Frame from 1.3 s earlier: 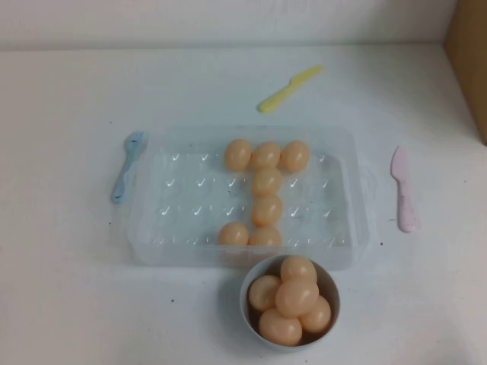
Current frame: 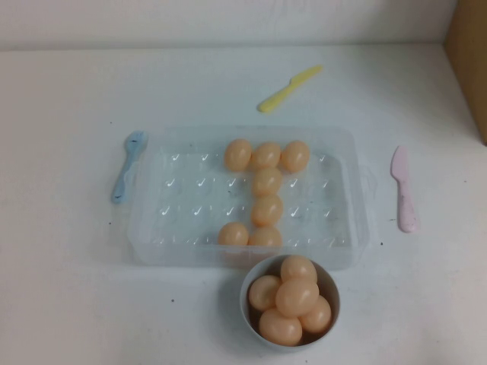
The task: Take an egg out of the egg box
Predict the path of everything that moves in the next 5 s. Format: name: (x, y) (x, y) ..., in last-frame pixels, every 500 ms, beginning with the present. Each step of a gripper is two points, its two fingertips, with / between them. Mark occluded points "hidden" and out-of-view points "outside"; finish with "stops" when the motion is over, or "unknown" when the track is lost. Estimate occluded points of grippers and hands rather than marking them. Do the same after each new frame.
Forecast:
robot's right gripper: outside outside outside outside (479, 196)/(479, 196) (443, 144)/(443, 144) (356, 138)/(356, 138) (326, 156)/(333, 152) (287, 151)/(311, 141) (284, 160)/(307, 151) (281, 159)/(304, 151)

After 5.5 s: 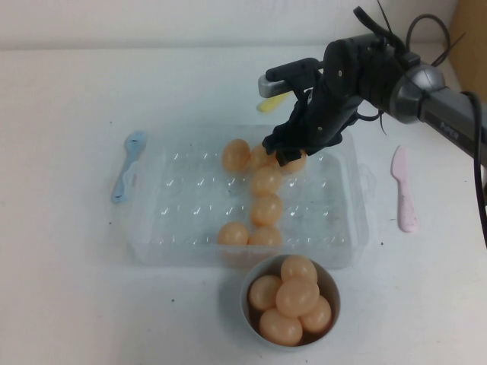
tan egg: (293, 157) (293, 156) (293, 156) (293, 156) (293, 156) (294, 156) (295, 155) (325, 184) (340, 217) (295, 262) (277, 266)
robot's right gripper: (282, 160)/(304, 153) (283, 159)/(304, 152) (294, 141)/(299, 139) (287, 130)/(303, 123) (280, 160)/(305, 151) (278, 166)/(304, 159) (283, 164)/(304, 158) (283, 96)/(307, 87) (332, 239)/(355, 223) (283, 279)/(301, 256) (263, 280)/(278, 256)

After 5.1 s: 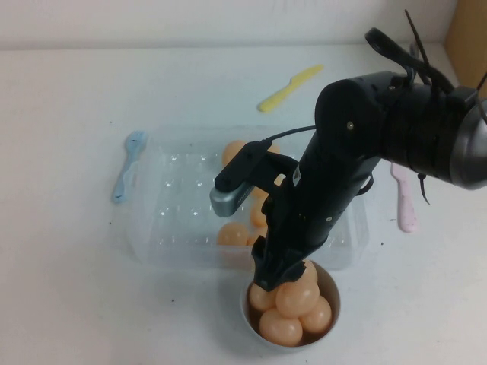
tan egg: (274, 267) (275, 270) (275, 280) (275, 283) (281, 292) (283, 298) stops
tan egg: (297, 297) (297, 297) (302, 303) (303, 304) (311, 315) (316, 324) stops
robot's right gripper: (263, 282)/(278, 259) (265, 285)/(278, 262) (266, 296)/(279, 272) (266, 299)/(280, 274) (268, 304)/(283, 276) (255, 277)/(271, 247) (246, 208)/(246, 207) (309, 165)/(309, 165) (440, 197)/(440, 197) outside outside

